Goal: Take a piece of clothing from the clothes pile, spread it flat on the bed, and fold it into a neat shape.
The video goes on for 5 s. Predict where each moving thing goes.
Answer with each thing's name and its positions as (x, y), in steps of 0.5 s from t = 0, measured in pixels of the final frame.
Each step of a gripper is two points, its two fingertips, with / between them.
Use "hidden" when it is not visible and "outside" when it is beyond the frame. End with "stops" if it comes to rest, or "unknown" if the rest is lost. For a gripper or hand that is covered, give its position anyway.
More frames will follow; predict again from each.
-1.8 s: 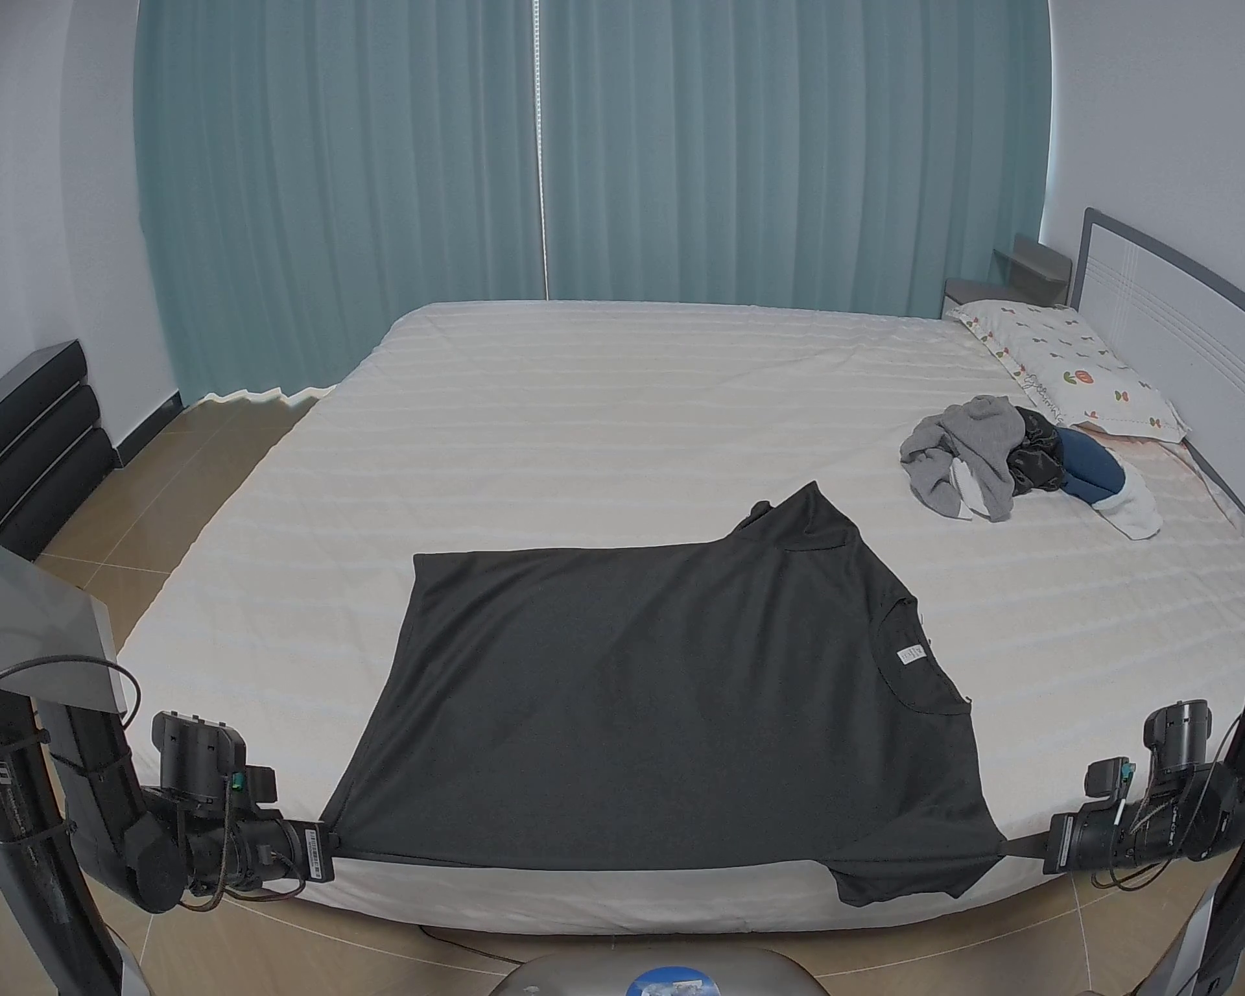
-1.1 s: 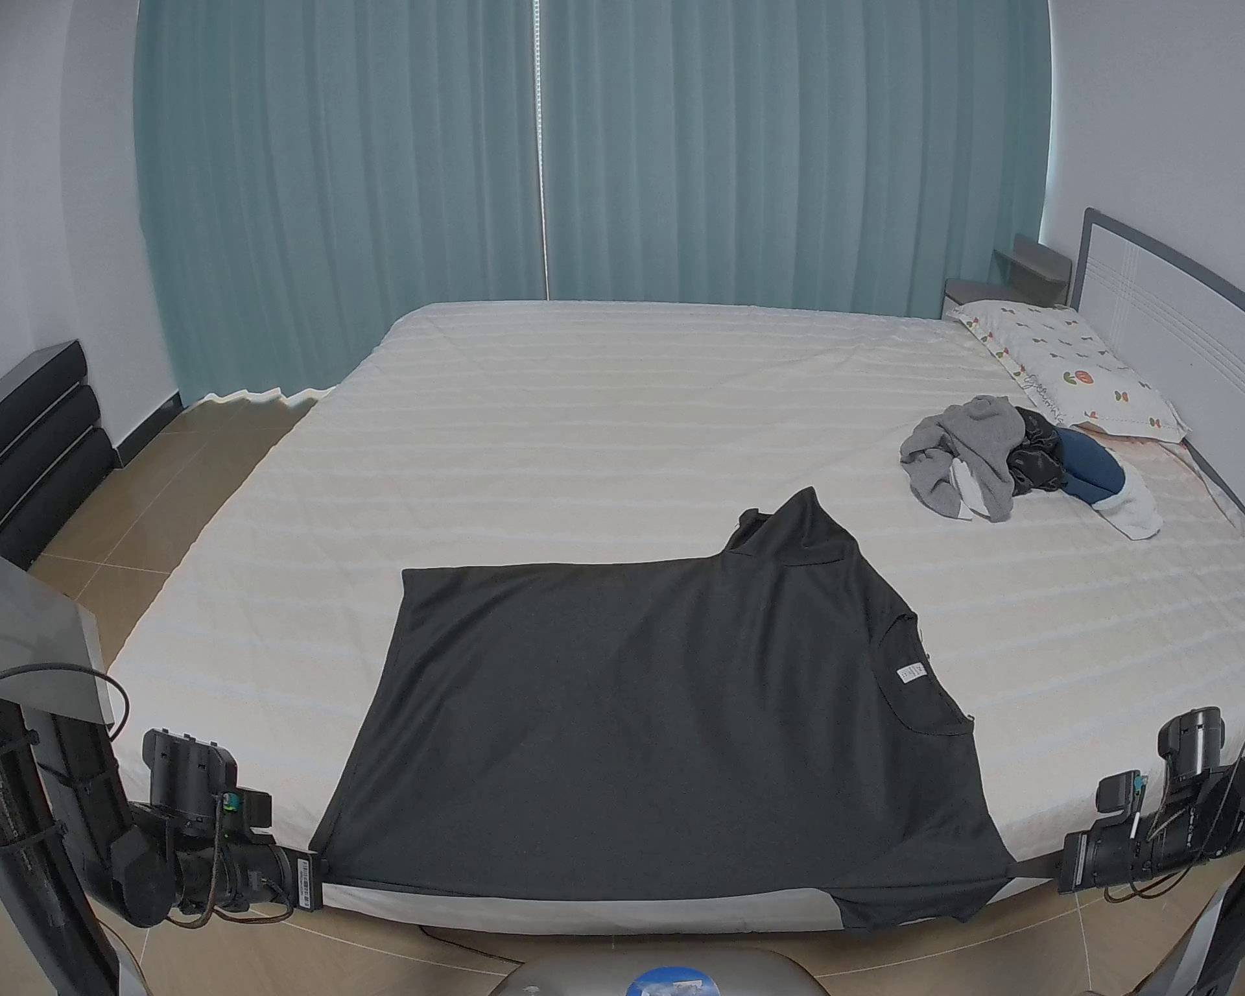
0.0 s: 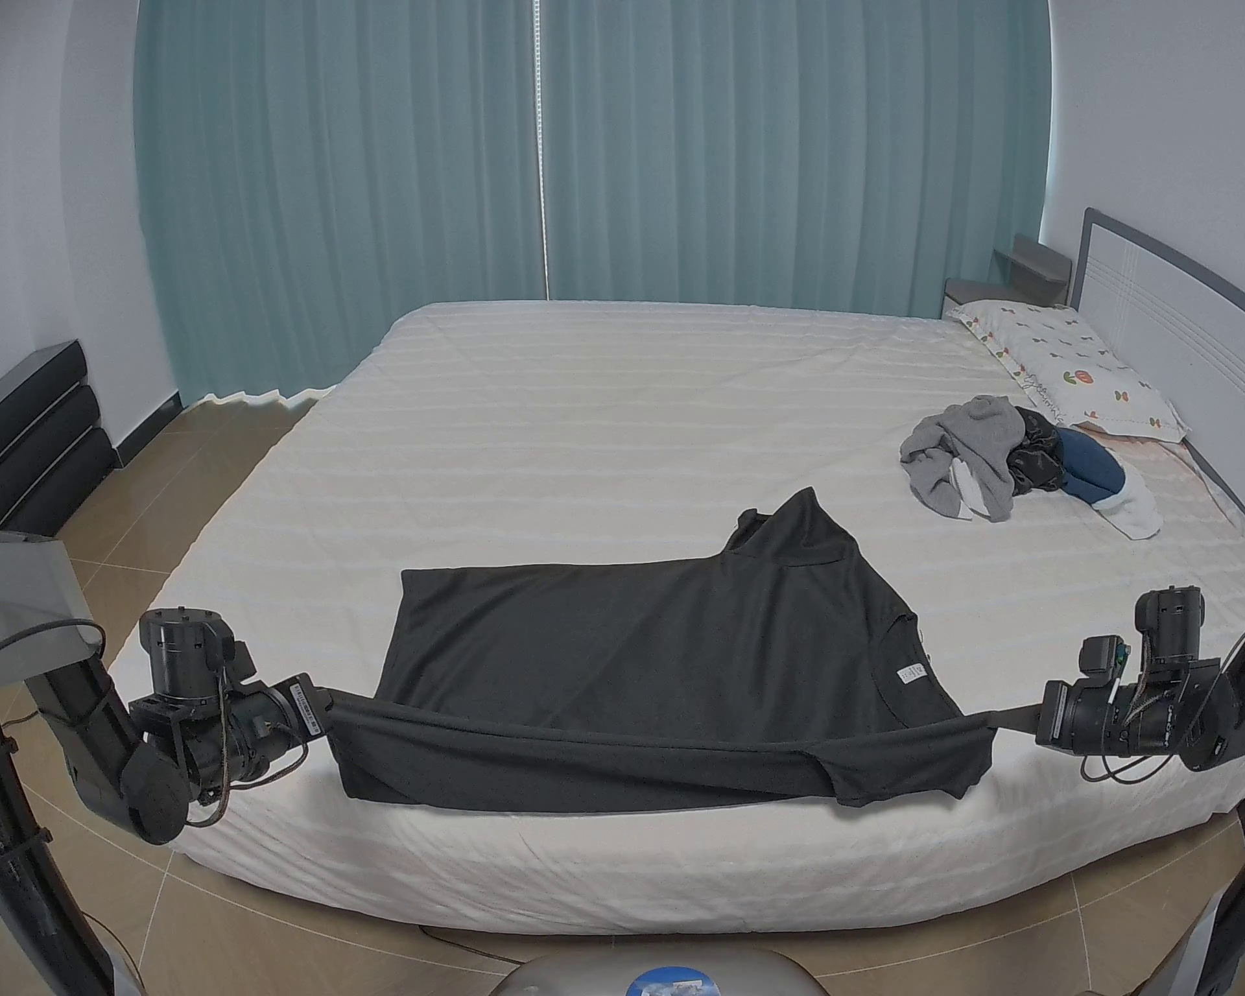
black T-shirt: (669, 677) (669, 671) (669, 676) (668, 679) (667, 681) (667, 681) (667, 681) (666, 681) (669, 681) (687, 695) (680, 710)
robot's left gripper: (319, 696)/(324, 693) (316, 689)/(321, 687) (316, 699)/(321, 696) (334, 680)/(339, 678) (351, 685)/(356, 683) (368, 693)/(373, 691) (347, 713)/(410, 678) (328, 712)/(384, 664) (321, 728)/(366, 667) (318, 749)/(358, 684) (328, 751)/(369, 686)
robot's right gripper: (994, 708)/(997, 709) (1009, 695)/(1012, 696) (1018, 717)/(1021, 718) (998, 691)/(1000, 692) (970, 685)/(973, 686) (951, 688)/(954, 689) (923, 680)/(967, 705) (944, 649)/(982, 705) (952, 635)/(984, 703) (962, 637)/(989, 706) (957, 647)/(985, 715)

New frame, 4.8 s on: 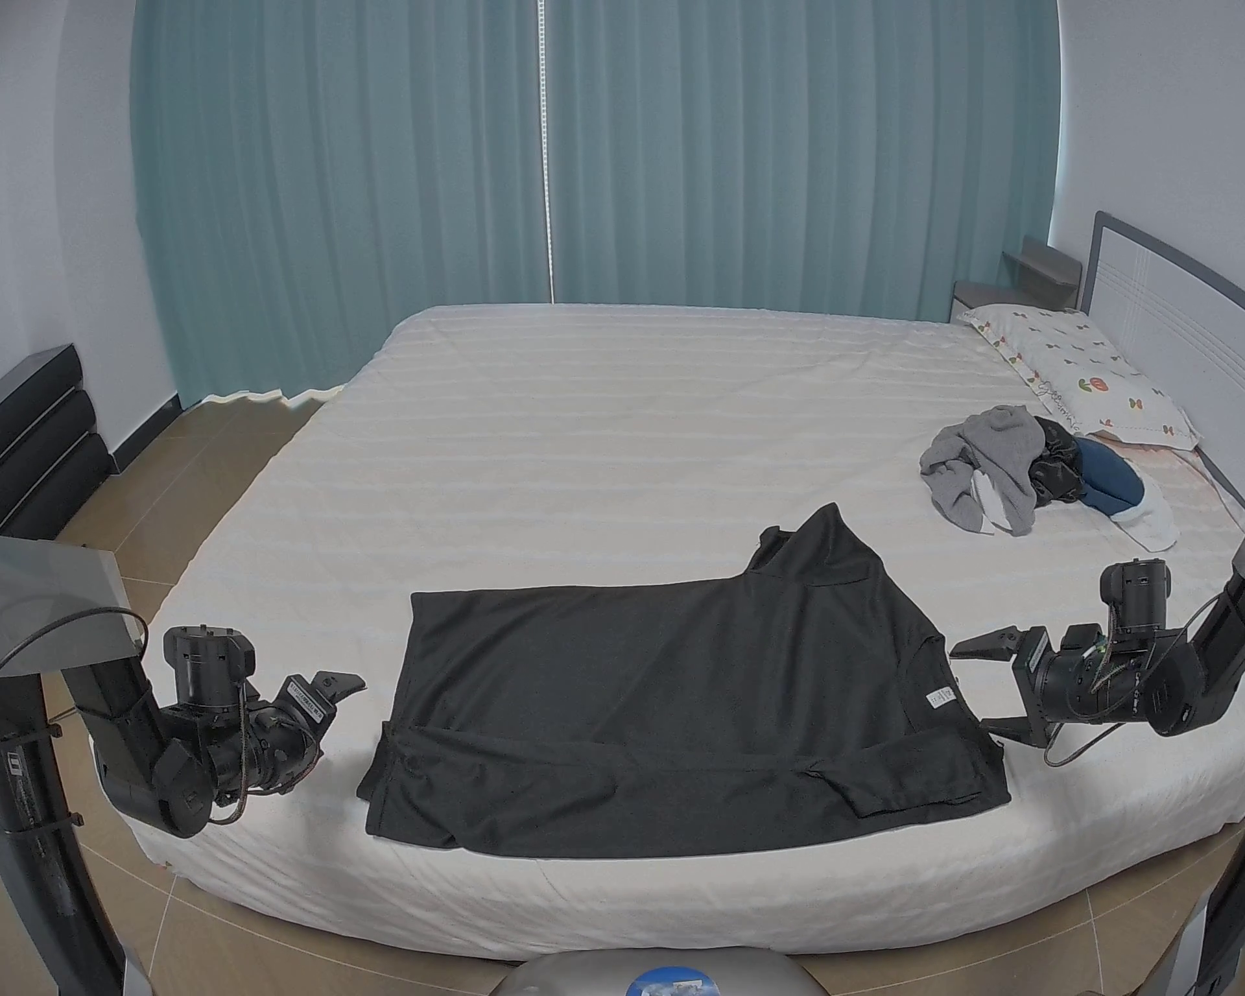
black T-shirt: (689, 708) (666, 713) (647, 719) stops
robot's left gripper: (322, 750)/(362, 685) (335, 753)/(378, 689) (305, 733)/(360, 681) (320, 753)/(380, 706) (344, 751)/(378, 724) (340, 735)/(343, 732) (330, 726)/(333, 723) (329, 731)/(332, 728) (330, 732)/(333, 729) (328, 732)/(332, 729) (316, 732)/(320, 728)
robot's right gripper: (957, 646)/(985, 714) (957, 647)/(986, 715) (956, 649)/(985, 717) (952, 655)/(982, 722) (946, 660)/(977, 726) (945, 667)/(982, 726) (923, 693)/(970, 728) (888, 730)/(937, 750) (875, 732)/(924, 753) (906, 751)/(909, 753) (932, 734)/(934, 735)

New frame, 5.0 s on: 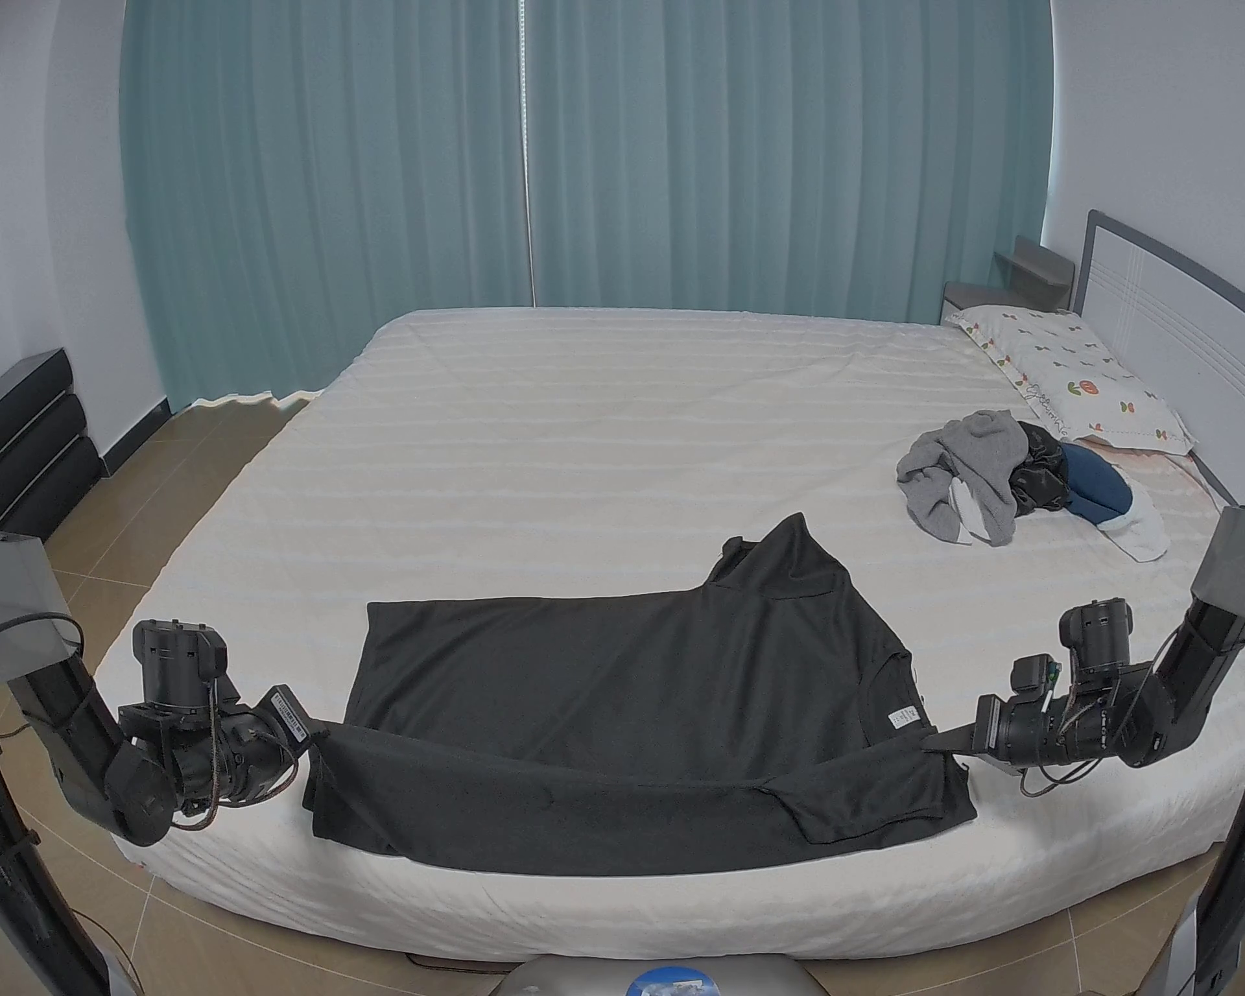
black T-shirt: (646, 724) (647, 721) (649, 719) (650, 717) (649, 714) (648, 712) (648, 710) (648, 710) (648, 718) (648, 737) (648, 749)
robot's left gripper: (316, 732)/(320, 728) (302, 745)/(305, 741) (286, 768)/(290, 765) (287, 753)/(291, 750) (314, 730)/(318, 727) (334, 729)/(337, 726) (336, 726)/(340, 723) (333, 741)/(359, 720) (311, 748)/(369, 692) (307, 739)/(364, 682) (314, 678)/(369, 620)
robot's right gripper: (932, 734)/(934, 735) (967, 735)/(969, 736) (980, 734)/(982, 736) (983, 731)/(986, 733) (958, 718)/(960, 719) (935, 725)/(937, 726) (922, 716)/(925, 718) (905, 711)/(933, 728) (911, 681)/(951, 728) (913, 670)/(952, 717) (912, 669)/(951, 715)

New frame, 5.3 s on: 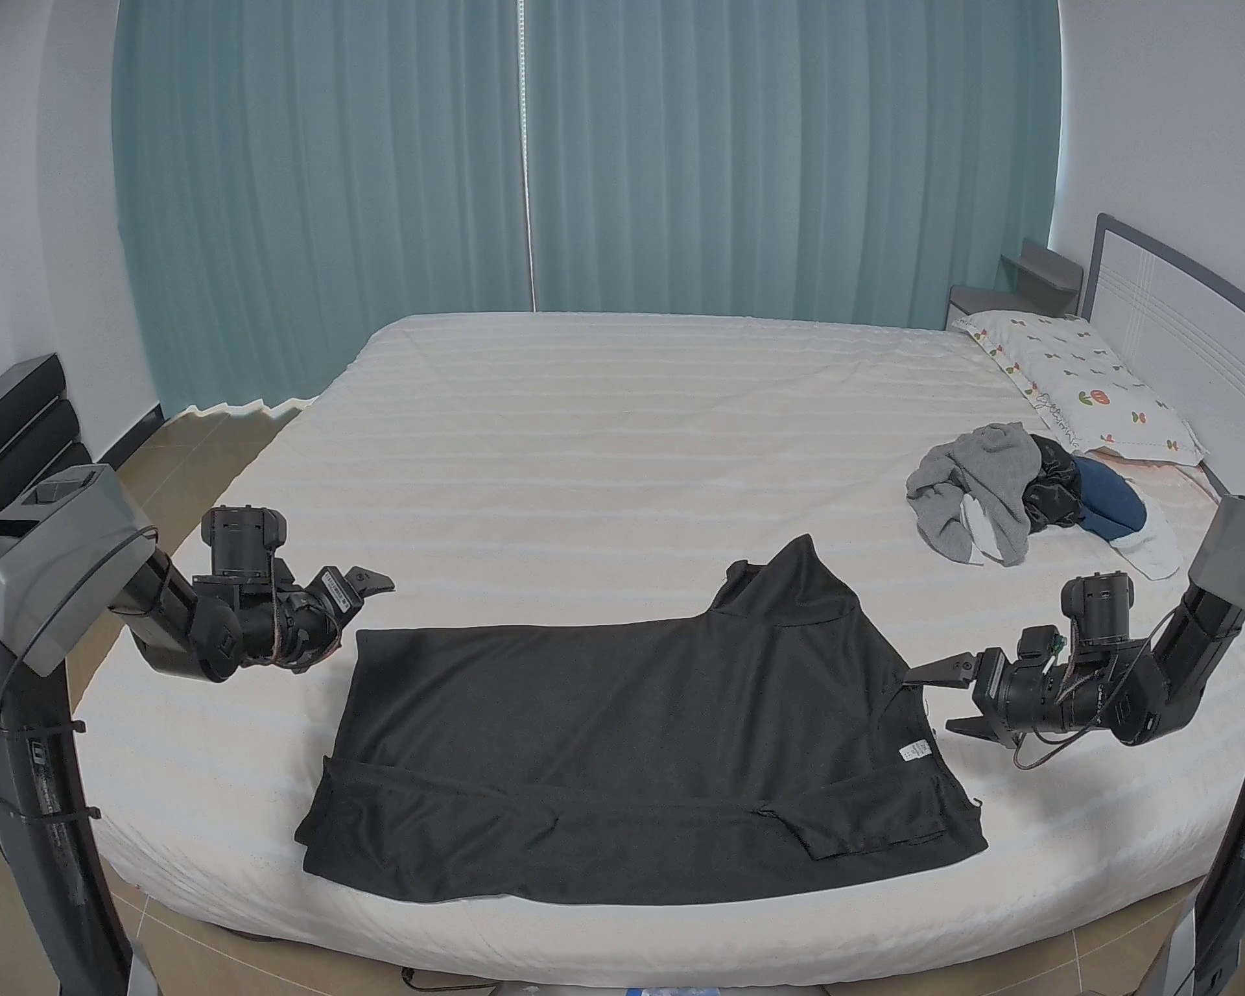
robot's left gripper: (339, 637)/(390, 583) (354, 641)/(404, 593) (361, 634)/(391, 606) (367, 621)/(370, 618) (357, 600)/(359, 597) (353, 596)/(356, 593) (353, 596)/(355, 593) (341, 583)/(344, 580) (323, 579)/(325, 575) (319, 581)/(322, 578) (312, 584)/(315, 581)
robot's right gripper: (910, 670)/(950, 716) (903, 674)/(943, 719) (900, 670)/(941, 714) (869, 612)/(919, 653) (825, 559)/(884, 589) (808, 563)/(868, 582) (841, 581)/(844, 582) (857, 558)/(860, 559) (882, 543)/(885, 545) (883, 556)/(886, 558) (894, 544)/(897, 546)

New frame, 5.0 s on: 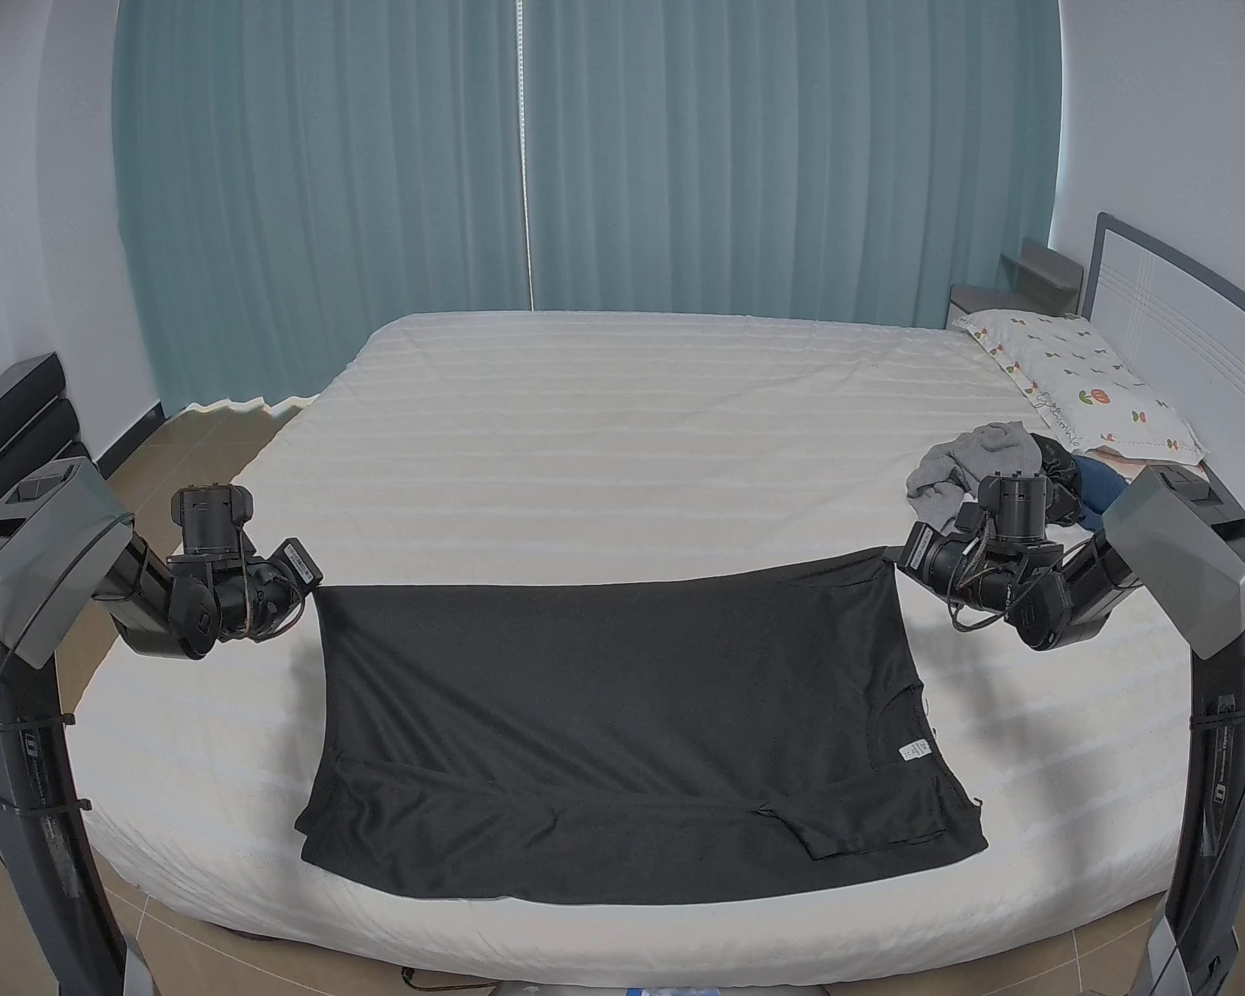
black T-shirt: (636, 729) (636, 729) (638, 748) (640, 766) (642, 784) stops
robot's left gripper: (312, 584)/(315, 581) (318, 586)/(320, 584) (318, 591)/(321, 589) (315, 617)/(318, 614) (310, 692)/(313, 690) (312, 750)/(316, 749) (288, 770)/(347, 746) (279, 739)/(339, 697) (310, 718)/(359, 663) (347, 694)/(350, 691) (331, 695)/(334, 692)
robot's right gripper: (894, 544)/(897, 546) (899, 546)/(902, 548) (904, 557)/(906, 559) (916, 591)/(919, 593) (930, 671)/(933, 672) (932, 721)/(935, 722) (913, 721)/(946, 728) (914, 674)/(963, 711) (917, 654)/(957, 707) (913, 650)/(953, 704) (906, 644)/(946, 699)

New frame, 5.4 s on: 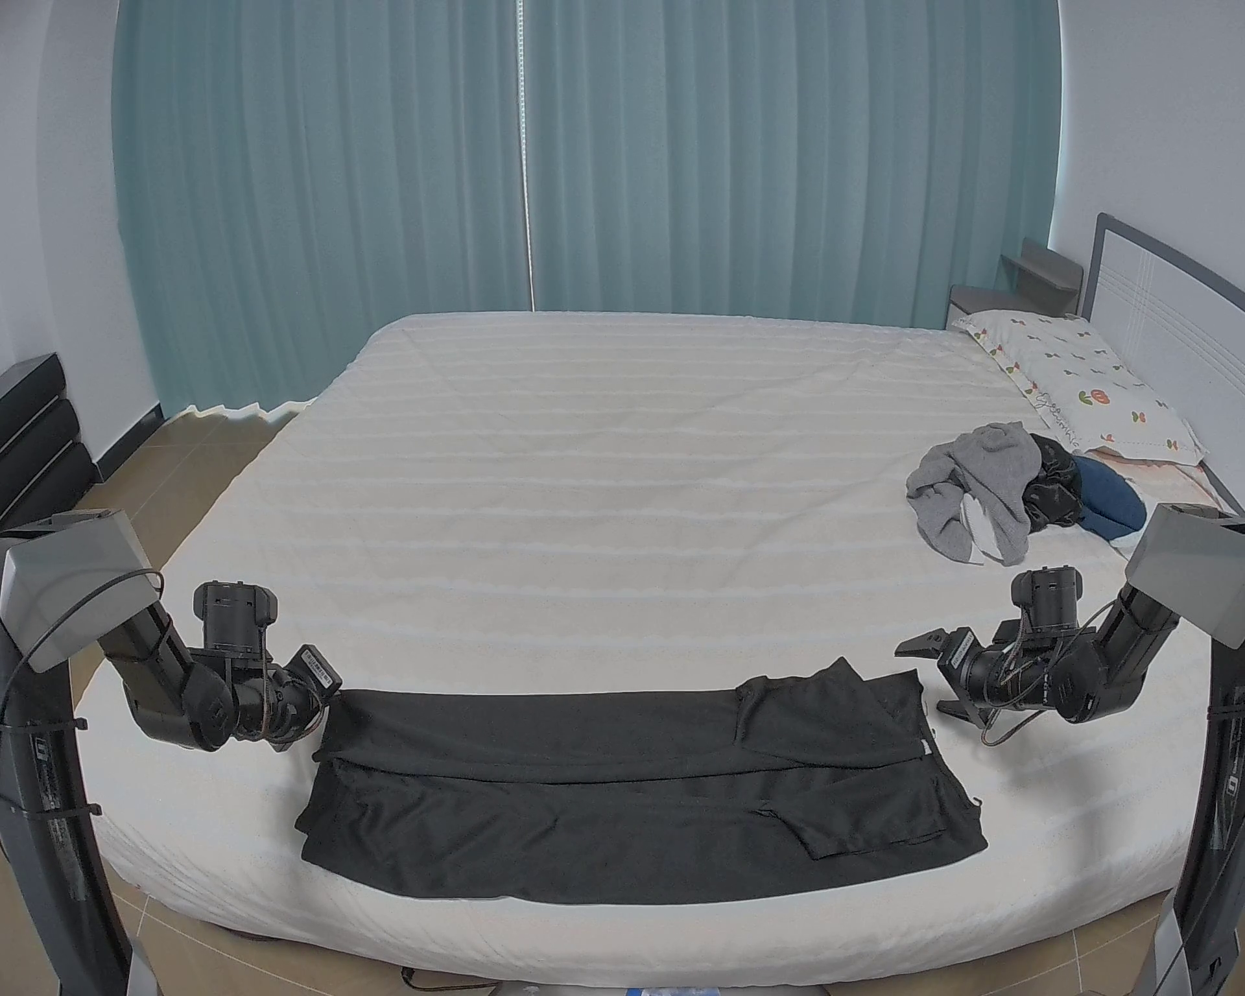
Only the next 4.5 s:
robot's left gripper: (333, 698)/(336, 695) (332, 698)/(335, 695) (332, 700)/(335, 696) (309, 732)/(357, 675) (300, 747)/(343, 687) stops
robot's right gripper: (902, 643)/(941, 697) (916, 673)/(918, 676) (925, 670)/(928, 673) (912, 631)/(948, 685) (859, 664)/(909, 691) (852, 691)/(890, 706) (893, 712)/(895, 713) (909, 708)/(912, 709) (918, 726)/(924, 727) (905, 712)/(956, 732)

